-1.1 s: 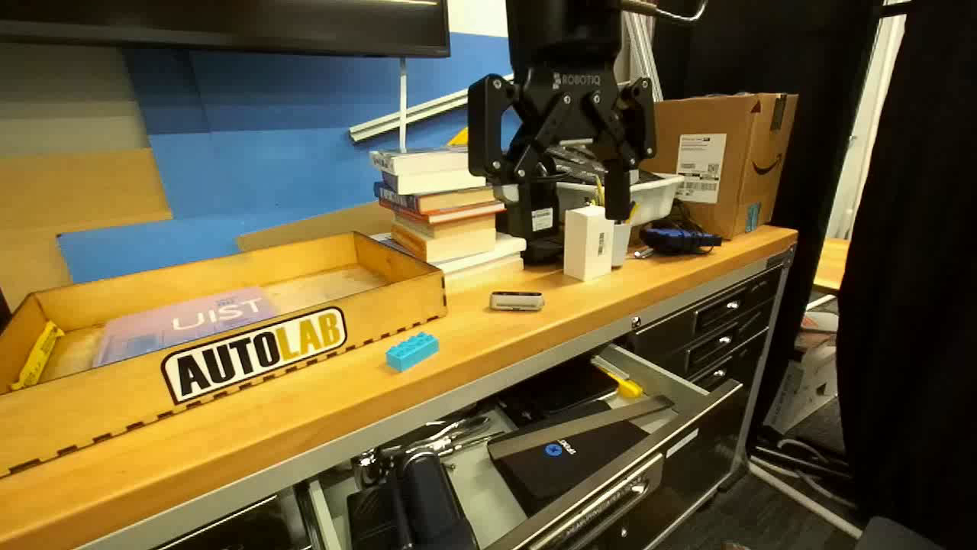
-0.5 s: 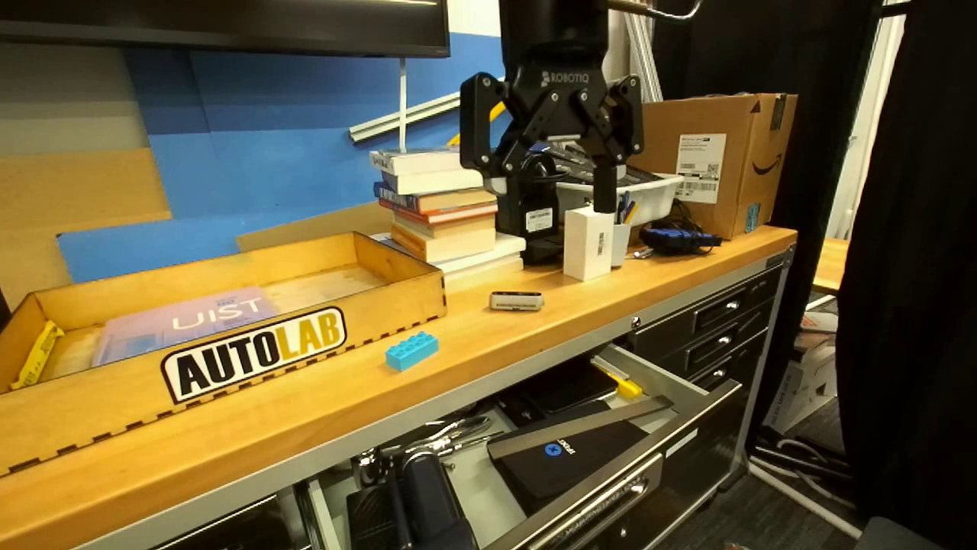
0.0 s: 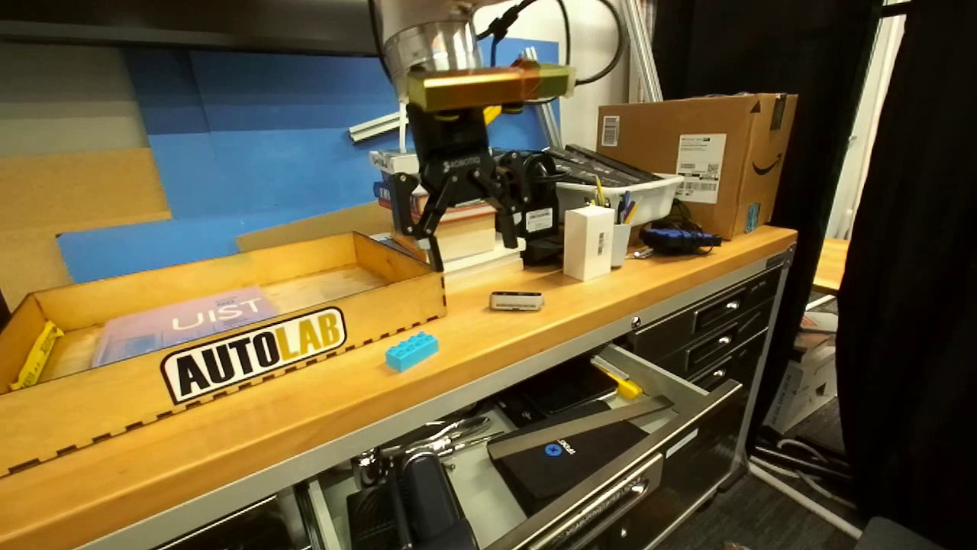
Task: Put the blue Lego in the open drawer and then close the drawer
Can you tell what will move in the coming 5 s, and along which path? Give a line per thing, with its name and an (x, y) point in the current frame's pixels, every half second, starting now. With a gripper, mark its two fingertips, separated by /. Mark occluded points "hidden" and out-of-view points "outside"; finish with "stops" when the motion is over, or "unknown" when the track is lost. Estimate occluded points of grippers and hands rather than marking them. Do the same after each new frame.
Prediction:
blue Lego brick: (412, 351) (412, 351) (412, 351) (408, 340) (405, 336) (406, 346) (447, 388) (499, 438) (522, 477) (503, 500) (488, 516)
gripper: (511, 248)/(443, 269) (448, 289)/(388, 313) (423, 310)/(366, 335) (444, 328)/(394, 351) (429, 339)/(380, 361) (424, 348)/(390, 364) (431, 362)/(409, 371) (501, 425)/(474, 437) (560, 472)/(512, 478) (610, 484)/(525, 479) (666, 536)/outside

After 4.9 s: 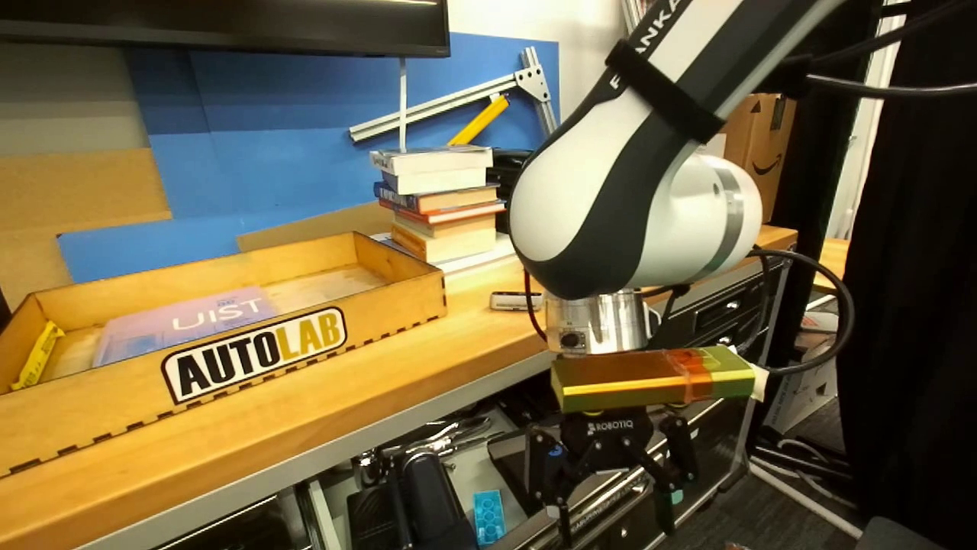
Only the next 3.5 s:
blue Lego brick: (488, 516) (481, 507) (459, 478) hidden hidden hidden hidden hidden
black metal tool drawer: (537, 474) (528, 472) (500, 467) (476, 459) (470, 456) stops
gripper: (662, 530)/(570, 543) outside (604, 534)/outside (552, 479)/(481, 475) (545, 481)/(474, 474) (576, 523)/(496, 534) (557, 517)/(489, 510) (543, 515)/(485, 493)

